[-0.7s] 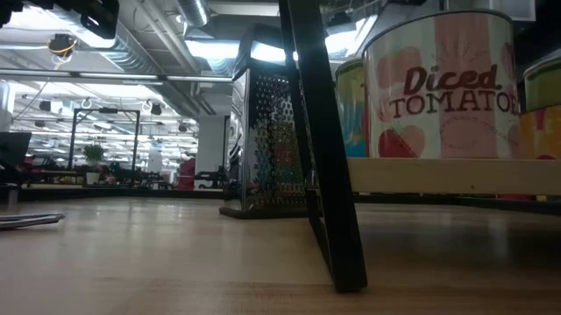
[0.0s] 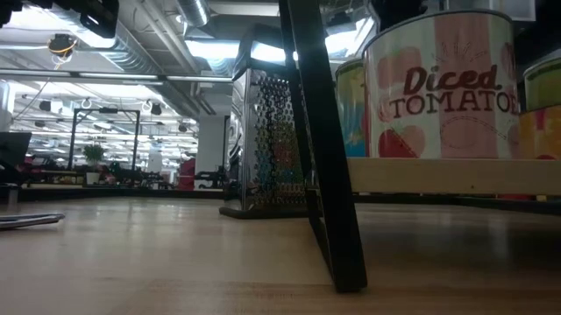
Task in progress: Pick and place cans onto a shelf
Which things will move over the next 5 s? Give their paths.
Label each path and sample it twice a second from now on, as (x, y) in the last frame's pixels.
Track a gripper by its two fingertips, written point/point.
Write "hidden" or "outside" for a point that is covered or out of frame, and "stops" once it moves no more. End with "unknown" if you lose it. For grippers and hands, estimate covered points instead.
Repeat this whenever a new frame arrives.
left gripper: outside outside outside outside outside outside (148, 66)/(146, 69) (149, 74)/(146, 77) stops

